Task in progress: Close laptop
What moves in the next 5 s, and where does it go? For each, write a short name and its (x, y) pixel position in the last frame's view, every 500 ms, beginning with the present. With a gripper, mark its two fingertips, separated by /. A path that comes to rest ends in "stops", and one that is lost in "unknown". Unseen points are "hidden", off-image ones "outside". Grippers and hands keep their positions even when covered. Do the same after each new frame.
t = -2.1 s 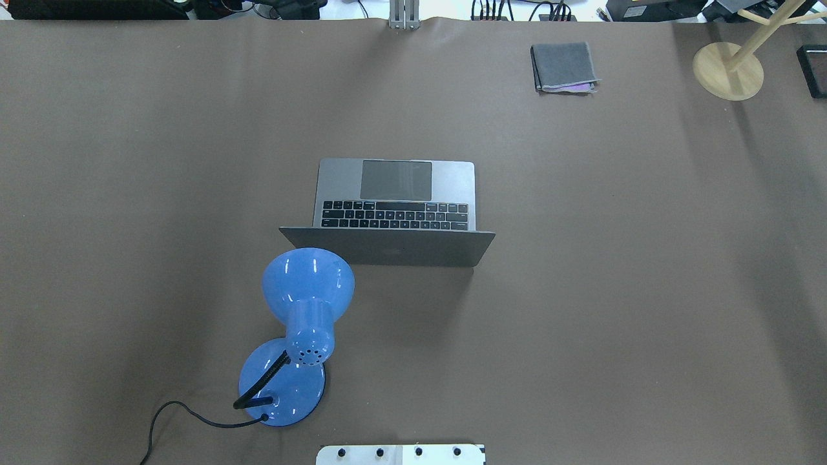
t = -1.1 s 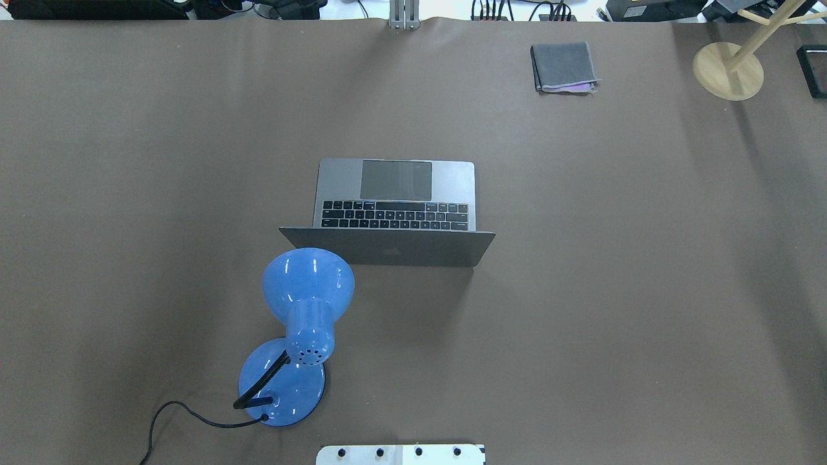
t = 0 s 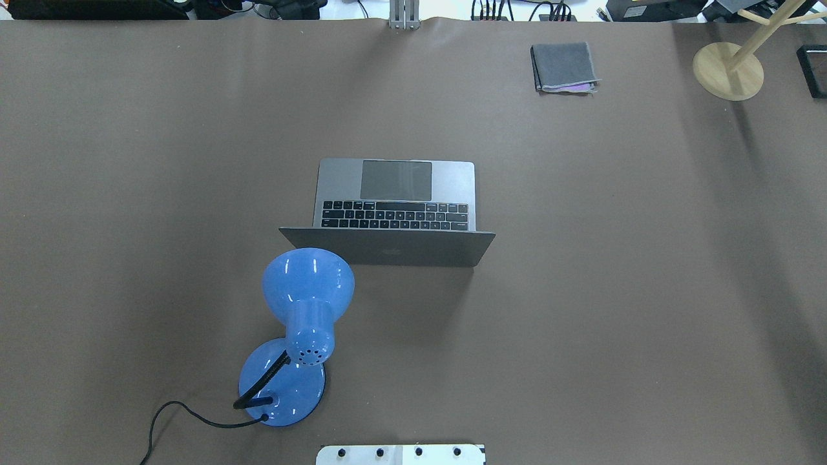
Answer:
robot's left gripper: outside outside outside (2, 131)/(31, 139) (83, 156)/(111, 162) (145, 187)/(172, 195) (187, 228)/(199, 231) (213, 256)/(213, 256) (234, 269)/(234, 269) (287, 276)/(287, 276) (301, 273)/(301, 273)
robot's right gripper: outside outside outside (792, 204)/outside (708, 222)/(745, 223) (636, 260)/(674, 265) (586, 297)/(603, 300) (548, 308)/(548, 308) (493, 311)/(493, 311) (475, 288)/(475, 288) (469, 261)/(469, 261)

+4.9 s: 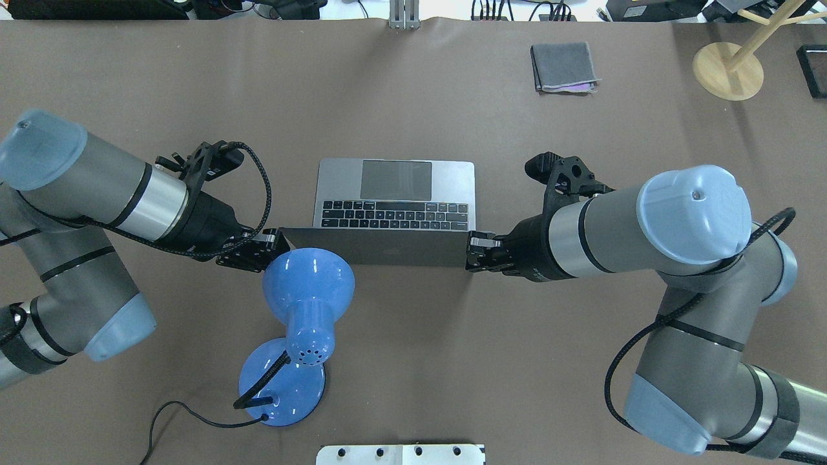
robot's left gripper: (299, 274)/(299, 274) (302, 267)/(302, 267) (303, 243)/(303, 243) (307, 215)/(307, 215) (306, 184)/(306, 184) (313, 162)/(313, 162) (318, 149)/(318, 149) (326, 147)/(326, 147) (326, 157)/(326, 157) (327, 158)/(327, 158) (321, 149)/(322, 149)
robot's right gripper: (470, 266)/(470, 266) (467, 247)/(467, 247) (467, 225)/(467, 225) (469, 204)/(469, 204) (468, 188)/(468, 188) (465, 171)/(465, 171) (466, 161)/(466, 161) (468, 163)/(468, 163) (467, 169)/(467, 169) (465, 171)/(465, 171) (489, 155)/(489, 156)

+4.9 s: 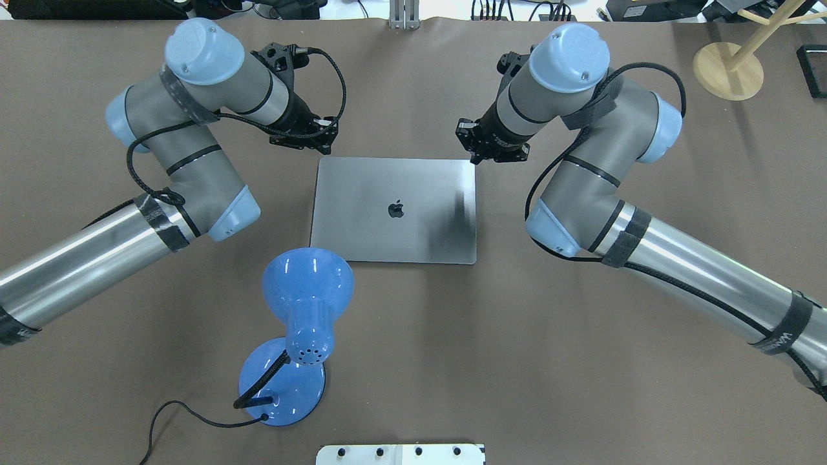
robot's left gripper: (327, 152)/(327, 152) (255, 132)/(275, 132) (84, 98)/(132, 110) outside outside outside outside outside outside stops
robot's right gripper: (476, 160)/(476, 160) (544, 141)/(563, 146) (670, 152)/(716, 153) outside outside outside outside outside outside outside outside

